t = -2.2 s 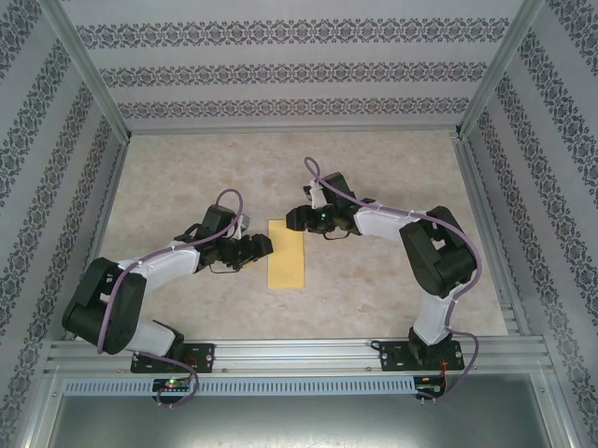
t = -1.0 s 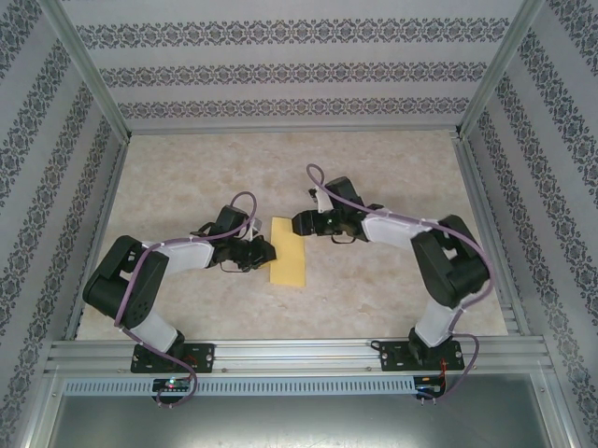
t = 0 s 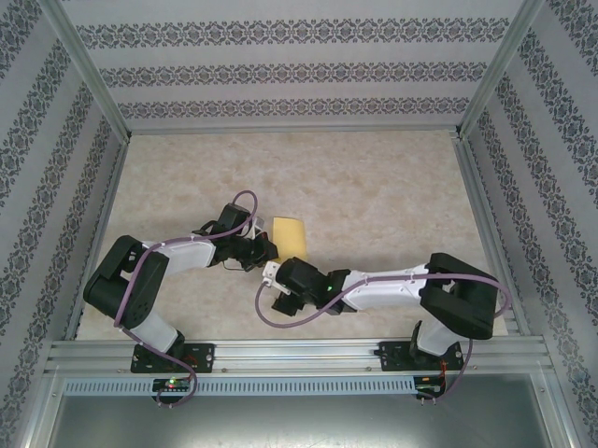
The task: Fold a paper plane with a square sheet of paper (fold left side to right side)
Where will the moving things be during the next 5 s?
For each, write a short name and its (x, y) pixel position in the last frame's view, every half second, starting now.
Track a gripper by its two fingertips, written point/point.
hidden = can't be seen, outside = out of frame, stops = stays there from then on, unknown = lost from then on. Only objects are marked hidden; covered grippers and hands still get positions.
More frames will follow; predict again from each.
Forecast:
robot's left gripper: (280, 258)/(280, 258) (279, 258)/(280, 258) (272, 257)/(281, 252) (269, 234)/(275, 231) (290, 234)/(295, 232) (290, 242)/(294, 241) stops
robot's right gripper: (278, 298)/(290, 270) (277, 280)/(280, 274) (279, 273)/(279, 273) (280, 274)/(280, 273) (279, 274)/(280, 274) (289, 264)/(289, 264) (299, 259)/(299, 259) (302, 259)/(302, 259) stops

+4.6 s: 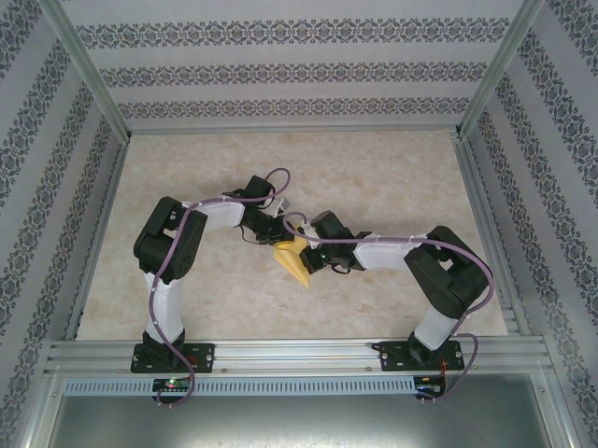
robot's left gripper: (291, 242)/(295, 241) (290, 241)/(296, 240) (281, 220)/(287, 219) (275, 245)/(278, 244) (292, 257)/(296, 256) (290, 260)/(293, 259) (288, 260)/(292, 259) stops
robot's right gripper: (304, 258)/(304, 258) (304, 258)/(304, 258) (304, 258)/(304, 258) (304, 258)/(304, 258) (304, 258)/(304, 258) (304, 259)/(304, 258) (304, 259)/(304, 258) (304, 258)/(304, 258) (304, 253)/(310, 250) (296, 266)/(298, 265) (296, 279)/(299, 278)

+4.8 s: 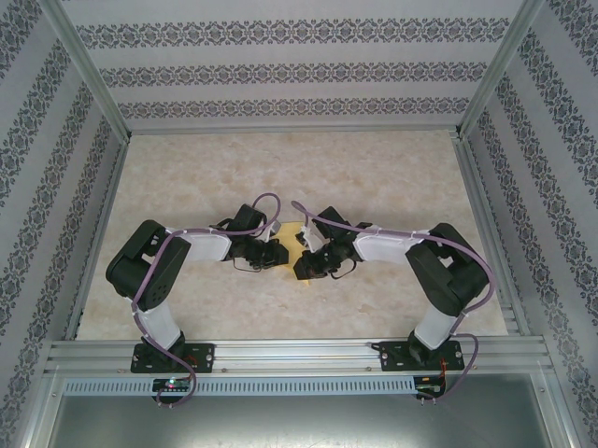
robot's left gripper: (286, 264)/(289, 263) (286, 264)/(289, 263) (286, 264)/(289, 263) (286, 264)/(289, 263) (286, 264)/(289, 263) (286, 263)/(289, 263) (285, 255)/(287, 254) (297, 269)/(298, 269) (297, 273)/(299, 273) (296, 273)/(298, 273) (283, 262)/(284, 262)
robot's right gripper: (295, 278)/(298, 278) (299, 282)/(302, 281) (301, 283)/(304, 283) (307, 286)/(307, 286) stops

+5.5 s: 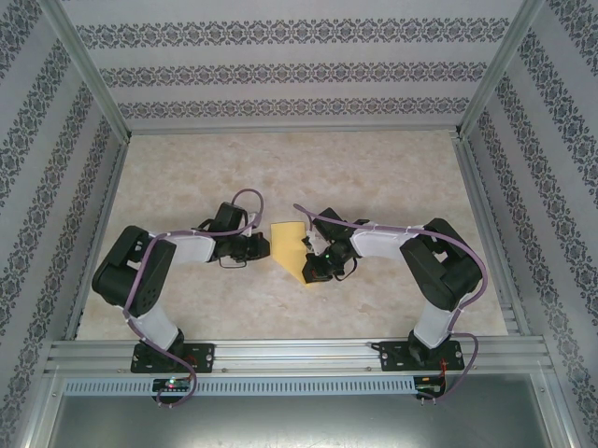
robot's left gripper: (269, 252)/(270, 251) (280, 255)/(281, 255) (293, 261)/(295, 261) (292, 264)/(294, 264) (292, 263)/(294, 263) (292, 264)/(294, 264) (277, 237)/(291, 235) (266, 253)/(280, 246) (278, 249)/(285, 244) (284, 243)/(289, 239) (286, 241)/(291, 237)
robot's right gripper: (307, 282)/(308, 282) (308, 282)/(308, 282) (311, 281)/(311, 281) (301, 274)/(301, 274) (302, 277)/(302, 277) (321, 285)/(321, 285) (309, 257)/(321, 256) (302, 255)/(316, 253) (298, 276)/(312, 268) (298, 277)/(311, 267) (301, 271)/(310, 264)

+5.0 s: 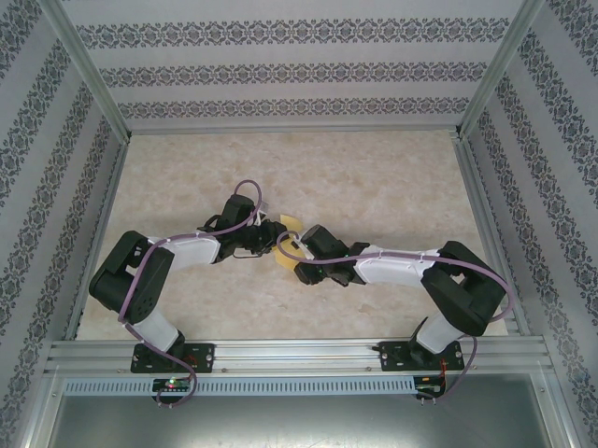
robot's left gripper: (286, 241)/(291, 237) (284, 242)/(291, 237) (267, 231)/(279, 222) (272, 247)/(280, 242) (285, 246)/(295, 240) (286, 251)/(296, 245) stops
robot's right gripper: (301, 271)/(310, 264) (304, 269)/(307, 267) (302, 272)/(302, 272) (298, 265)/(298, 265) (300, 267)/(300, 267) (302, 267)/(302, 267) (300, 268)/(304, 268) (297, 271)/(306, 268) (296, 271)/(303, 269) (297, 269)/(298, 269) (297, 270)/(298, 270)

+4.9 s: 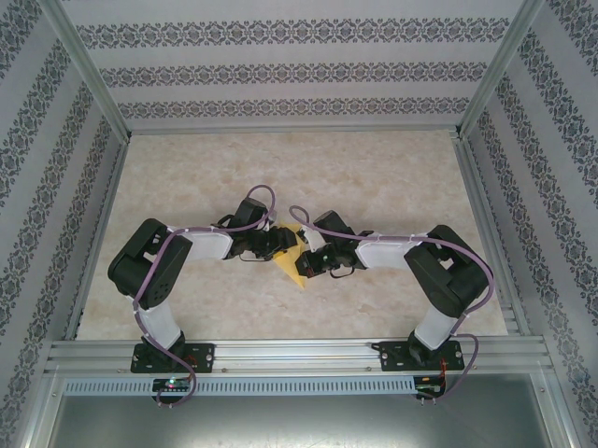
robot's left gripper: (286, 251)/(297, 245) (287, 251)/(297, 245) (287, 251)/(297, 245) (287, 251)/(297, 245) (287, 251)/(297, 245) (287, 250)/(297, 244) (287, 250)/(297, 244) (287, 251)/(297, 245) (292, 236)/(298, 233) (294, 239)/(299, 237) (292, 245)/(297, 242)
robot's right gripper: (297, 270)/(297, 270) (297, 269)/(301, 268) (306, 246)/(313, 247) (300, 243)/(306, 245) (299, 244)/(300, 244) (303, 246)/(304, 247) stops

